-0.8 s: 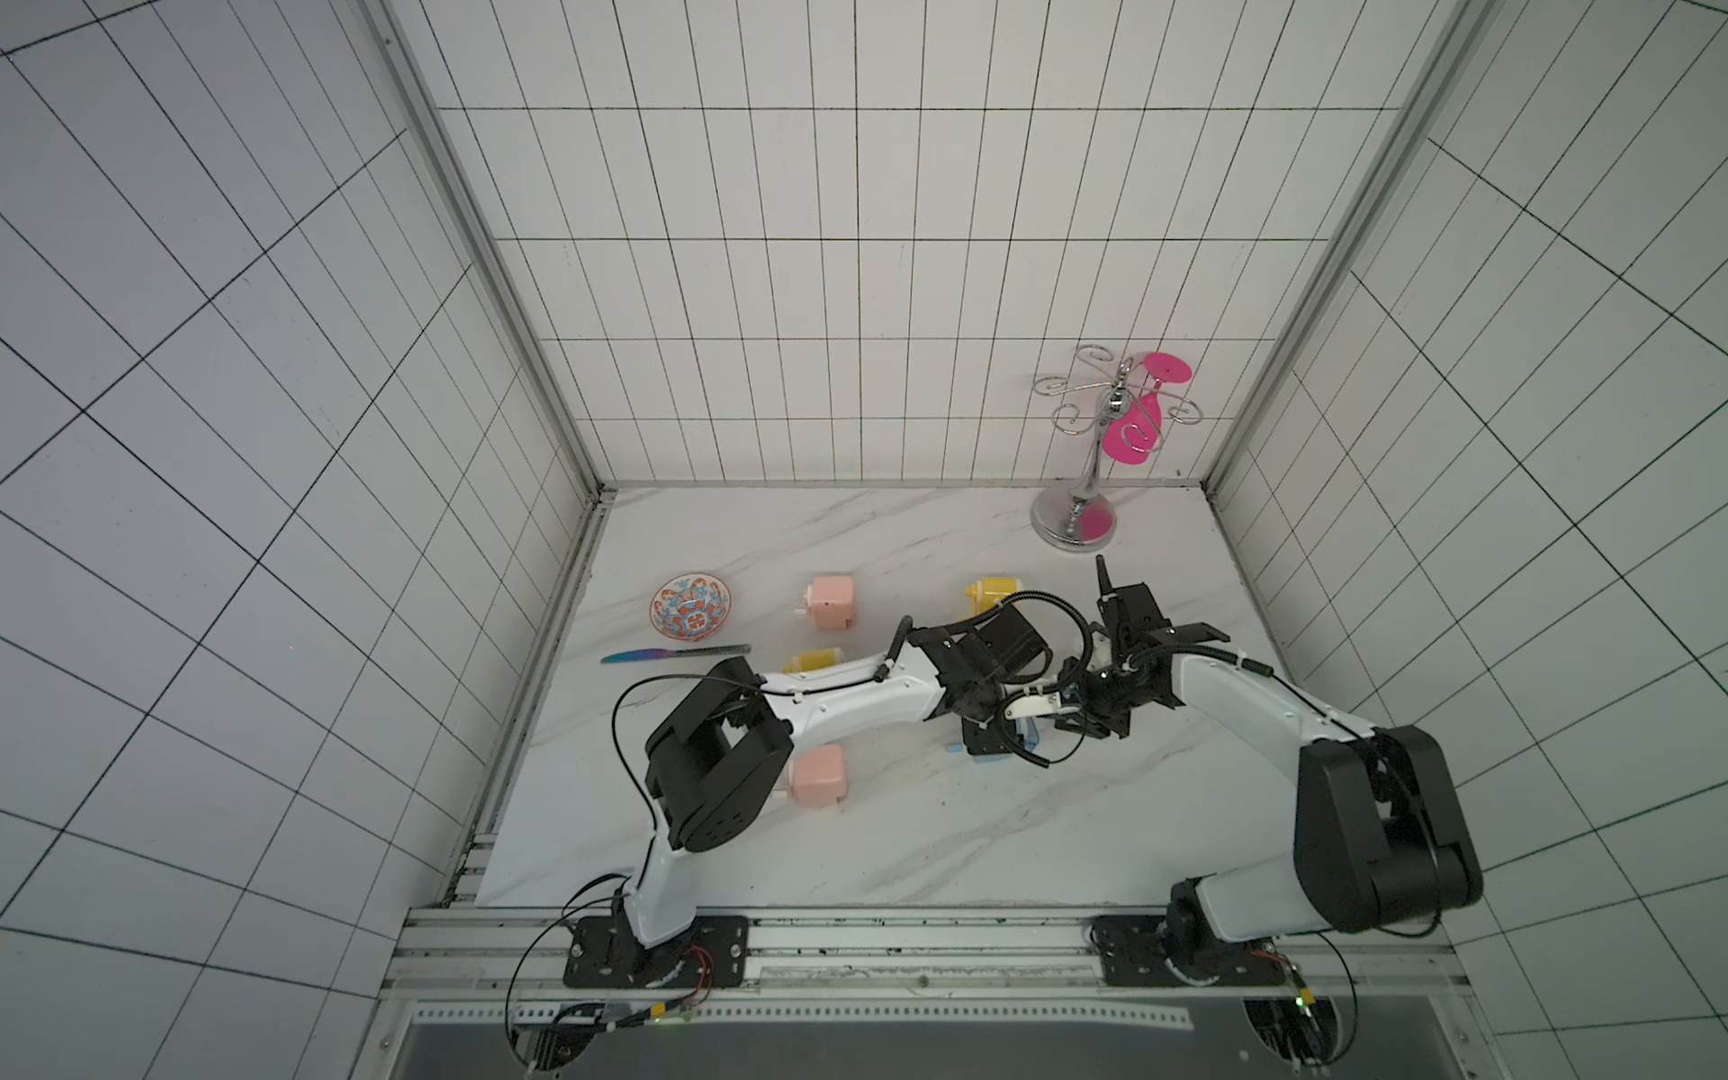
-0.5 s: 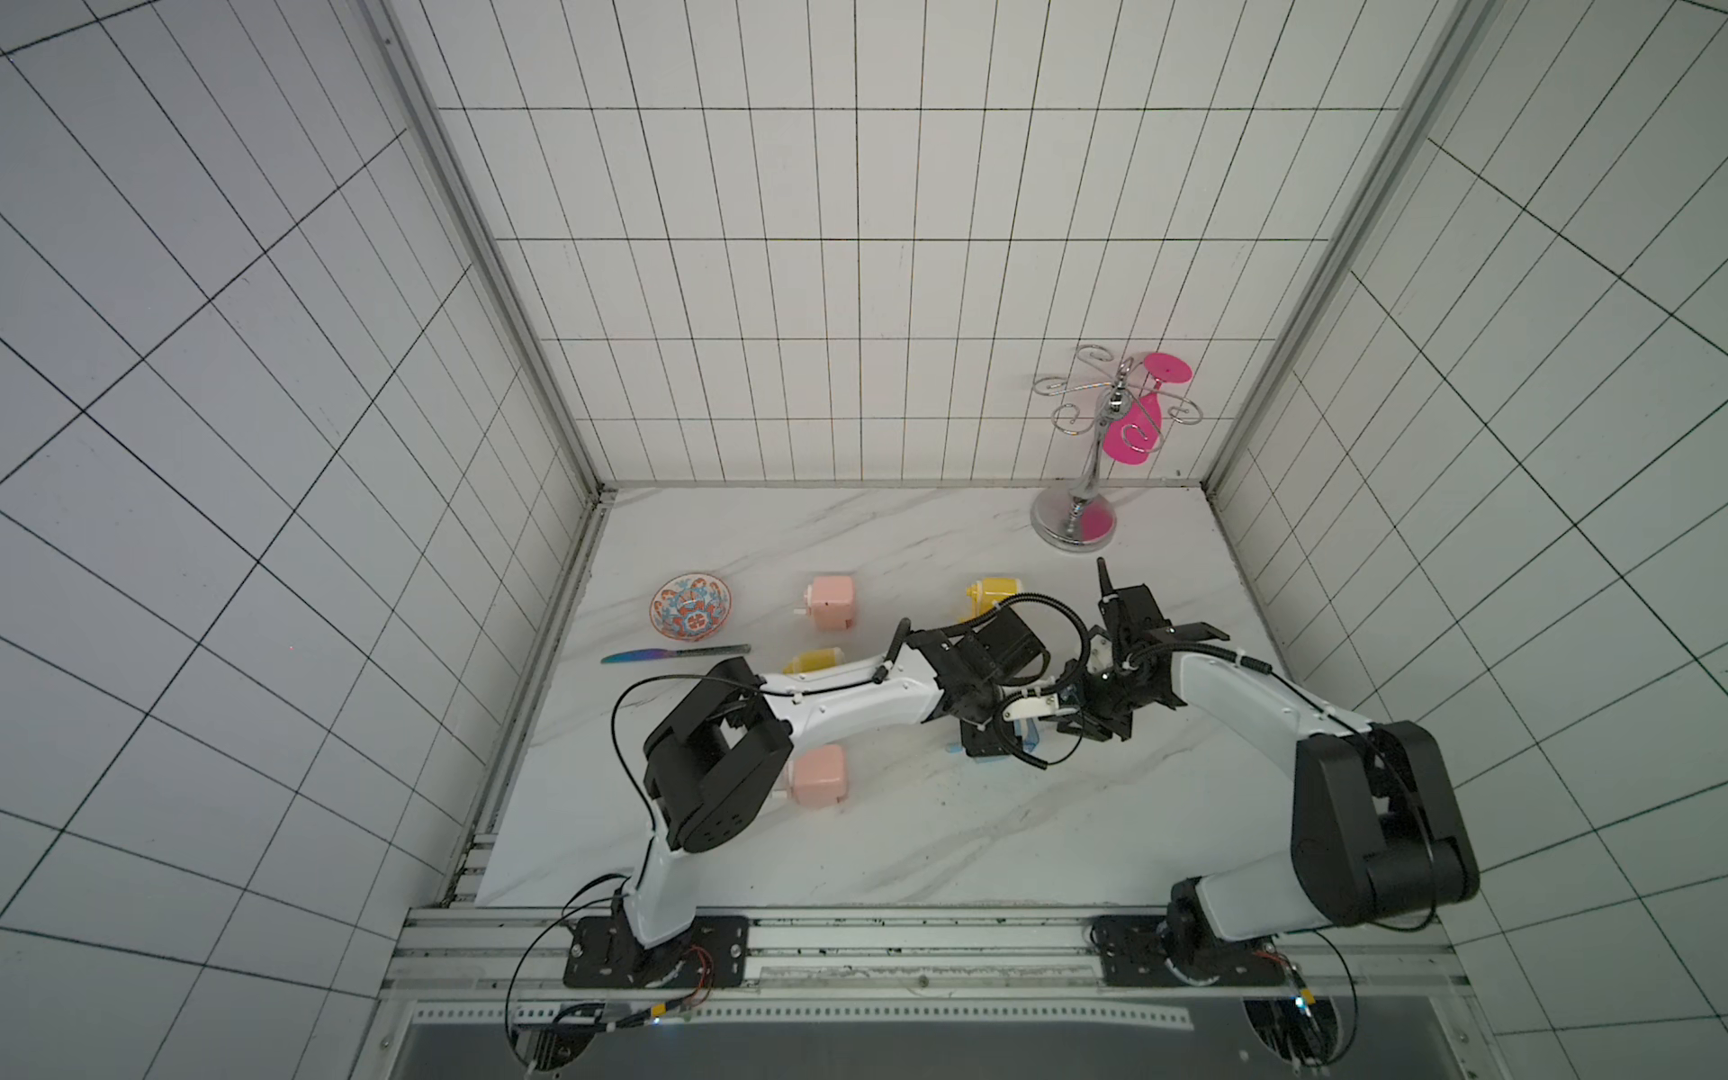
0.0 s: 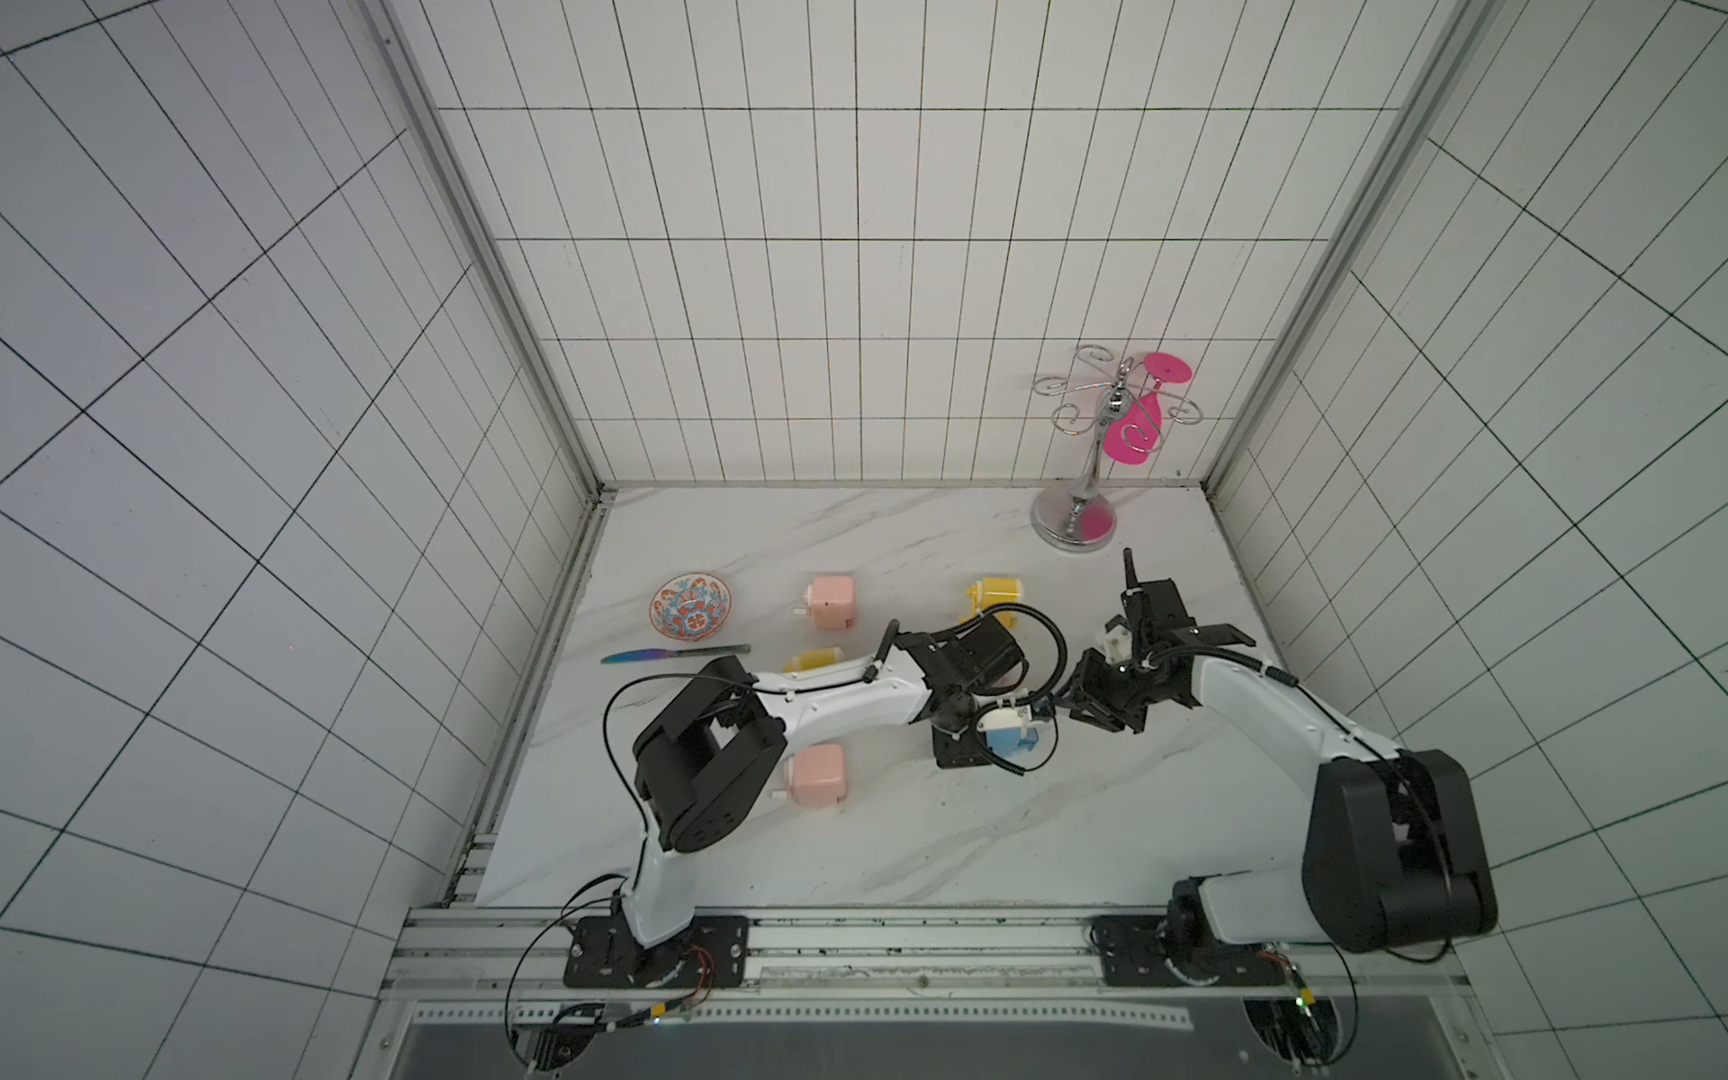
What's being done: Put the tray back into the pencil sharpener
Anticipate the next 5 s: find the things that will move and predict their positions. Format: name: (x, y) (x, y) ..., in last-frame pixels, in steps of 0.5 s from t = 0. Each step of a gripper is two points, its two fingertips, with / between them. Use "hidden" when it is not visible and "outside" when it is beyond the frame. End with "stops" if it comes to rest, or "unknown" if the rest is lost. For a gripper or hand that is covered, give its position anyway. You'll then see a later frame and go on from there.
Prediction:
clear plastic tray: (1056, 707) (1053, 710) (1042, 713) (1042, 717) (1036, 721) (1027, 725) (1020, 728) stops
right gripper: (1067, 715)/(1058, 694) (1058, 715)/(1064, 694) (1042, 718)/(1050, 697) (1046, 724)/(1050, 700) (1041, 730)/(1045, 705) (1032, 733)/(1037, 711) (1027, 736)/(1032, 714) (1024, 739)/(1030, 717) stops

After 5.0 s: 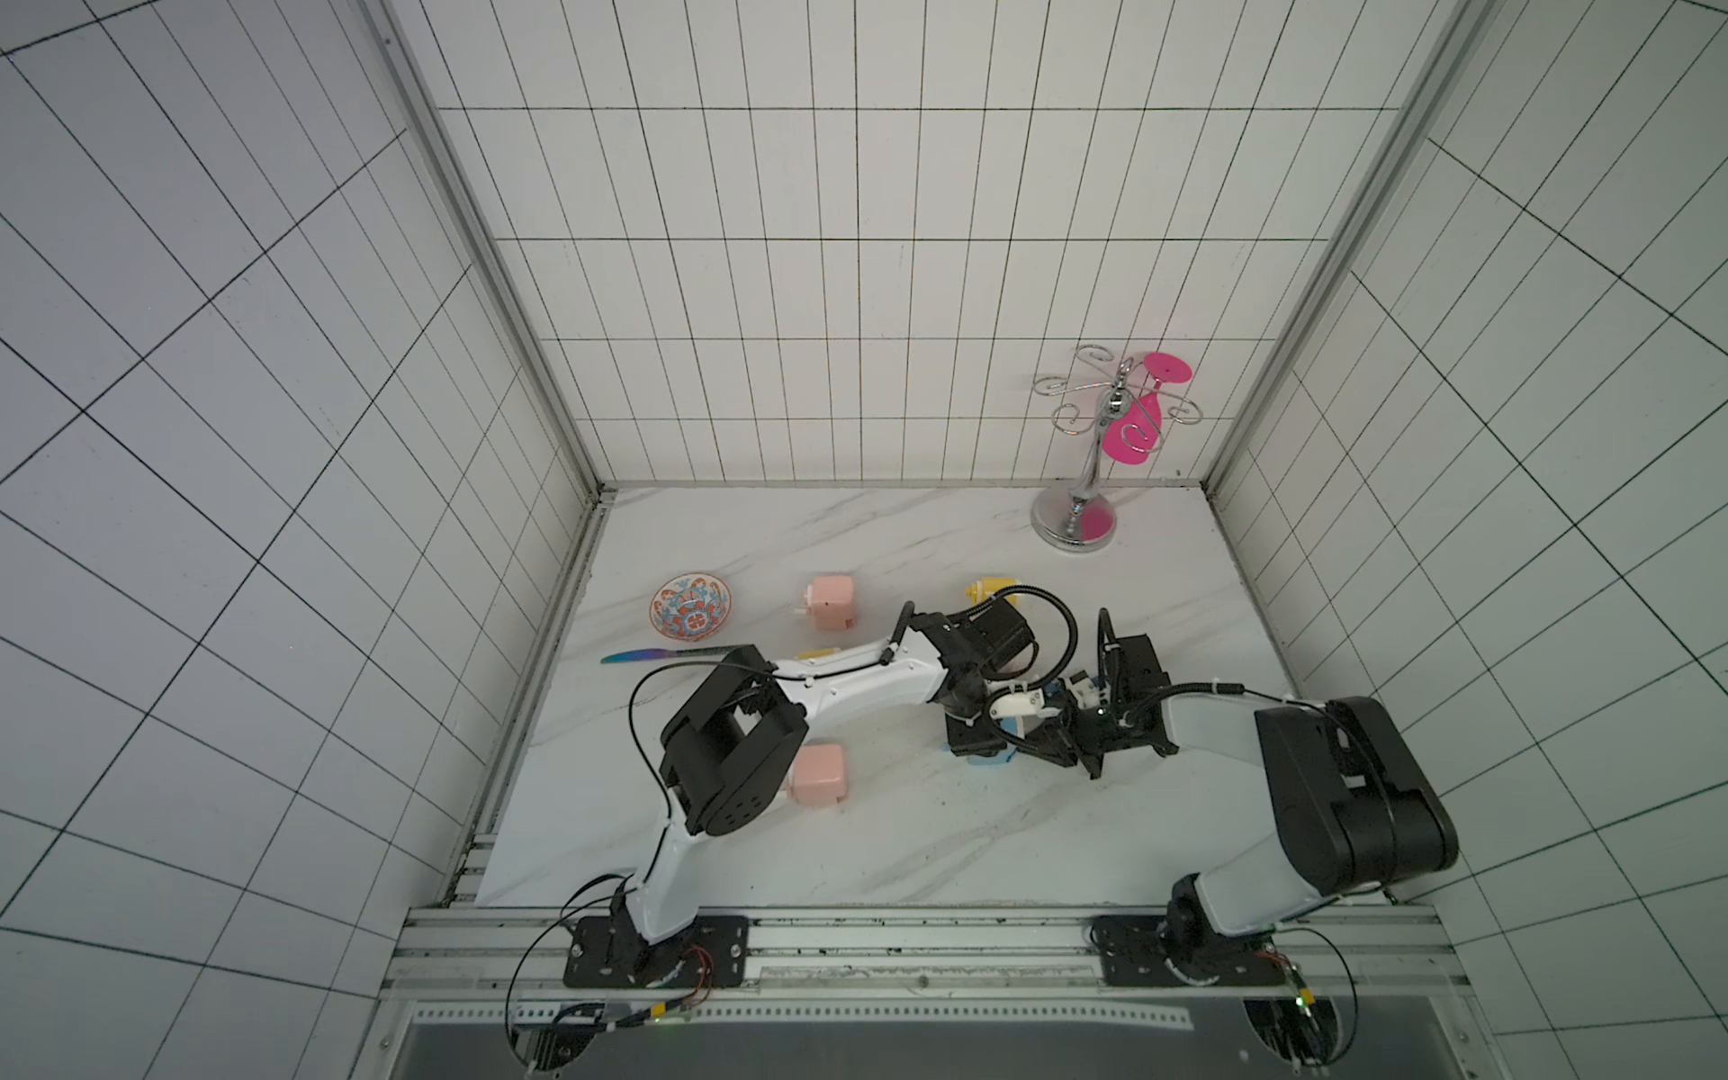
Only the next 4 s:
left gripper: (977, 753)/(977, 710) (977, 753)/(977, 710) (977, 753)/(977, 710) (978, 752)/(977, 709) (979, 744)/(976, 698) (924, 708)/(920, 660) (792, 642)/(779, 595) (736, 651)/(666, 622) (712, 651)/(649, 644)
right gripper: (1018, 748)/(1026, 724) (1021, 745)/(1026, 721) (1021, 742)/(1026, 718) (1028, 736)/(1033, 714) (1042, 725)/(1049, 705) (1061, 699)/(1064, 675) (1087, 664)/(1085, 626) (1109, 688)/(1120, 639) (1114, 693)/(1125, 644)

